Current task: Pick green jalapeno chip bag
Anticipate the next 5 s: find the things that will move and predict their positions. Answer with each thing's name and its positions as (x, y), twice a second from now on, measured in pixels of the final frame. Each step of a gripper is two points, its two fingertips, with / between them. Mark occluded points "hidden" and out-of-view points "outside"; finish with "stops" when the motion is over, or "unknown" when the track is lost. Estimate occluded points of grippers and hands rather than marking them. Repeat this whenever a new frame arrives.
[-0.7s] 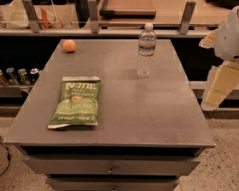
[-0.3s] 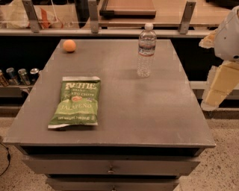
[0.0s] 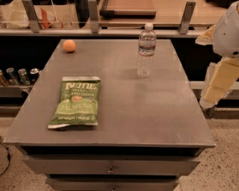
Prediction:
robot gripper with tan fingers: (205, 106)/(197, 41) (175, 106)/(151, 44) (157, 102)/(127, 42) (139, 92)/(102, 34) (109, 85)/(72, 39) (89, 87)/(59, 53) (89, 95)/(61, 63) (90, 102)/(63, 72) (91, 105)/(65, 81) (91, 107)/(67, 88) (85, 102)/(74, 92)

